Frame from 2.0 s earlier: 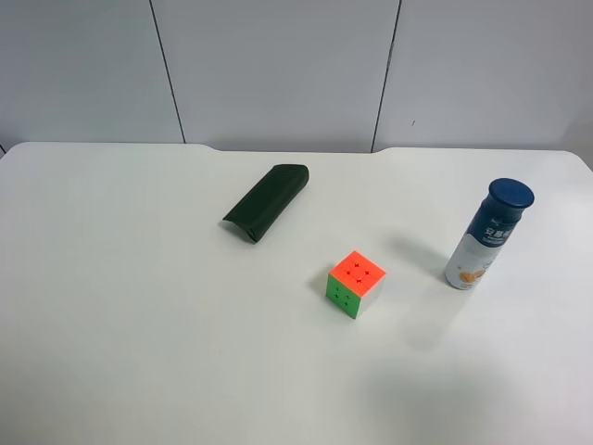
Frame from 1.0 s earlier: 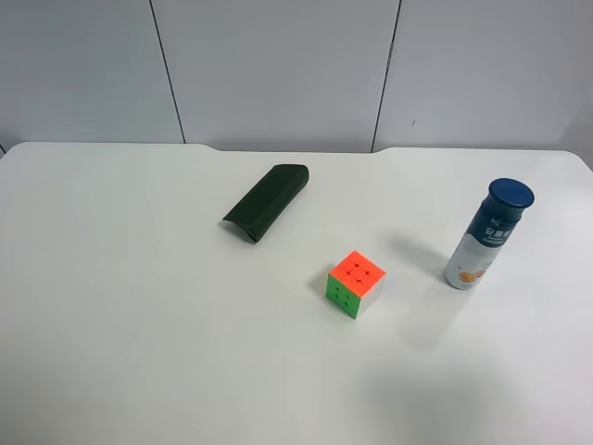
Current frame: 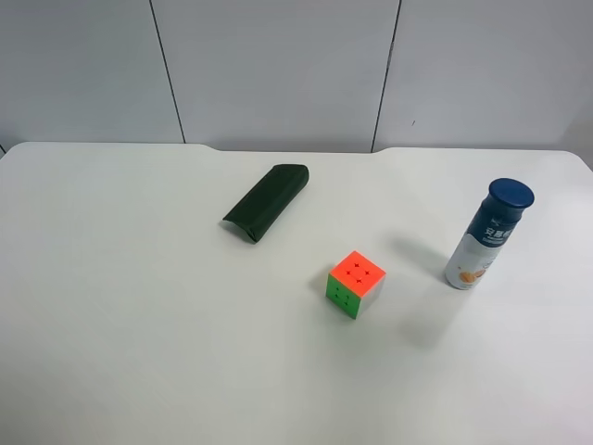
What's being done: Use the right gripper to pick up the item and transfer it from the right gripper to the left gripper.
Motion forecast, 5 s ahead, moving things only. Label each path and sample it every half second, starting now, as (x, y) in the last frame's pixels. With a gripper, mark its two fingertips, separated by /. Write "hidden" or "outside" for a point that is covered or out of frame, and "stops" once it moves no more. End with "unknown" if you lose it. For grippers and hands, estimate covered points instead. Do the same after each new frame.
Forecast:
blue and white yogurt bottle: (487, 235) (487, 235) (487, 235) (487, 235) (487, 235) (487, 235) (487, 230) (485, 219) (468, 199) (405, 188) (354, 182)
right gripper: outside outside (502, 180)/(583, 190) (466, 213)/(547, 216) (465, 226)/(543, 217) (470, 232)/(539, 223) (477, 227)/(529, 221) (480, 215)/(521, 212) (462, 196)/(504, 193) (406, 183)/(444, 184) (365, 173)/(400, 177)

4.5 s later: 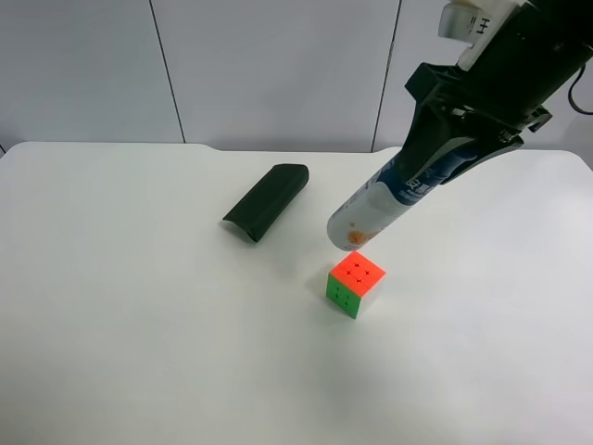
blue and white yogurt bottle: (402, 187) (352, 182) (302, 176) (271, 169) (251, 161) (246, 161) (251, 166) (256, 171) (259, 175) stops
right gripper: (404, 183)/(441, 184) (363, 173)/(398, 177) (322, 164)/(355, 170) (291, 156)/(325, 167) (267, 146)/(305, 161) (259, 144)/(298, 161) (263, 145)/(300, 163) (266, 148)/(307, 166) (273, 158)/(333, 177) (287, 173)/(355, 185) (345, 173)/(413, 163)
left gripper: outside outside outside outside (211, 261)/(167, 176) (218, 253)/(178, 178) (229, 241)/(196, 180) (237, 232)/(211, 183) (236, 236)/(211, 187) stops

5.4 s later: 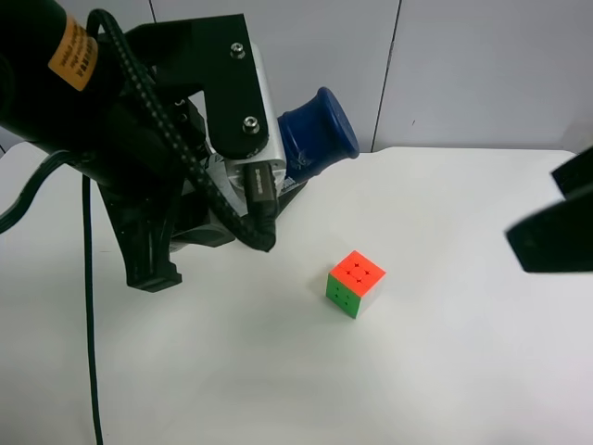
blue and white yogurt bottle: (259, 177) (259, 177) (259, 177) (259, 177) (259, 177) (259, 172) (146, 160) (78, 172) (65, 222) (74, 240) (82, 253)
left gripper: (235, 237)/(211, 188) (235, 237)/(211, 188) (235, 237)/(211, 188) (235, 237)/(211, 188) (235, 237)/(211, 188) (238, 236)/(211, 186) (154, 212)/(123, 169) (96, 210)/(58, 183) (86, 251)/(41, 237) (101, 262)/(45, 256) (105, 250)/(39, 252)

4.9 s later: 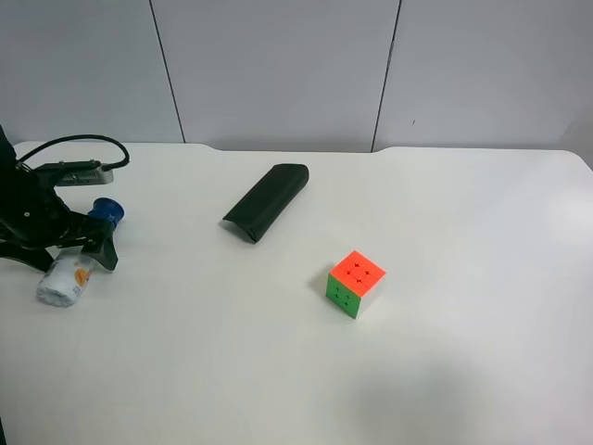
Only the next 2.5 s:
left gripper: (113, 270)/(48, 272) (81, 186)/(8, 188) outside outside outside outside

